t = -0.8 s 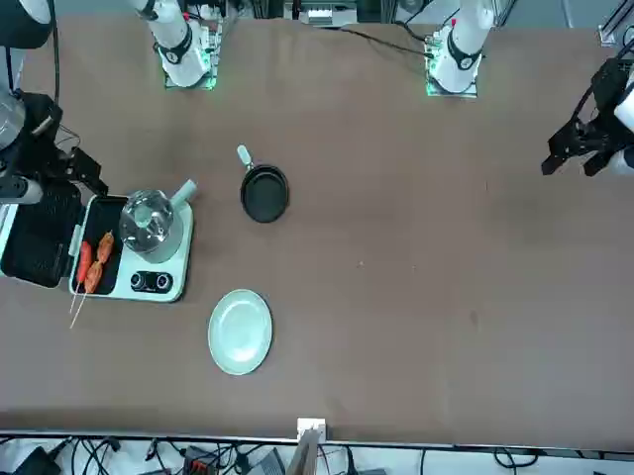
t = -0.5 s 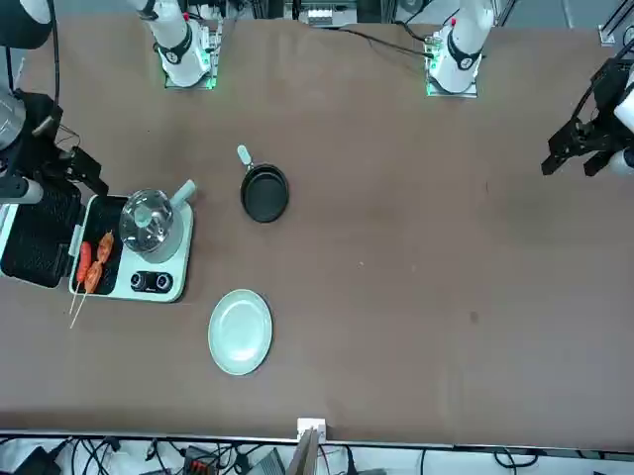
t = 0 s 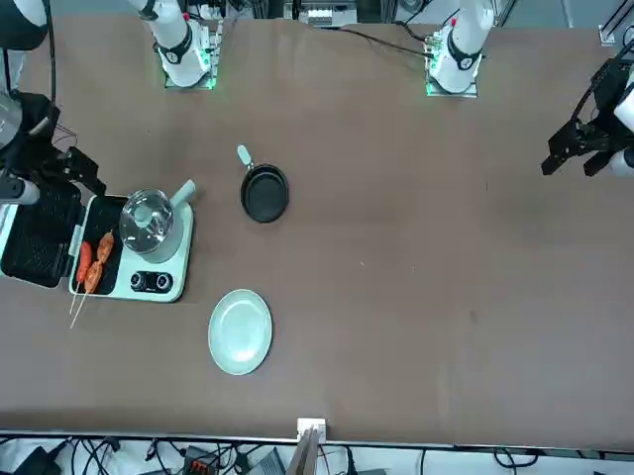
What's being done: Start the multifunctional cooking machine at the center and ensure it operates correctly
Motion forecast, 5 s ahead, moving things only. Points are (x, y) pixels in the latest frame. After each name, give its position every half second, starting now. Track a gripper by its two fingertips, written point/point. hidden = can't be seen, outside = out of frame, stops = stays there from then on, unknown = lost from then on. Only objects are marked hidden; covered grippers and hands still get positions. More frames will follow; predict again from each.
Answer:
left gripper: (103, 193)/(73, 196) (121, 213)/(93, 212) (143, 249)/(115, 237) (164, 285)/(138, 261) (166, 288)/(139, 264) (166, 291)/(138, 266) (166, 292)/(136, 267) (166, 292)/(134, 268) (157, 289)/(134, 273) (149, 286)/(133, 276) (147, 282)/(132, 280)

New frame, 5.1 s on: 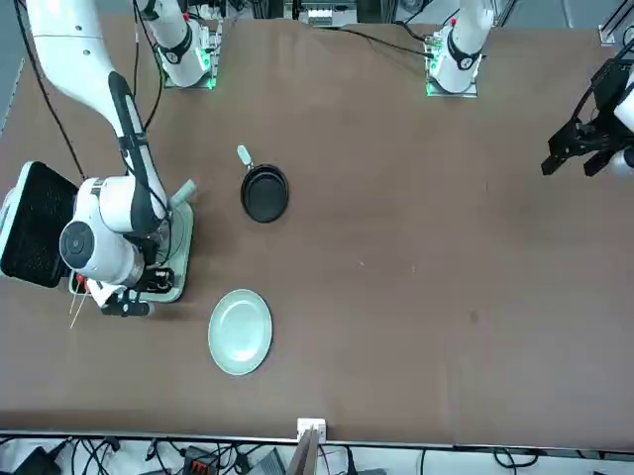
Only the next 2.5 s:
left gripper: (147, 281)/(132, 281) (146, 277)/(133, 285) (158, 271)/(136, 286) (169, 264)/(139, 288) (150, 264)/(122, 286) (130, 248)/(96, 253)

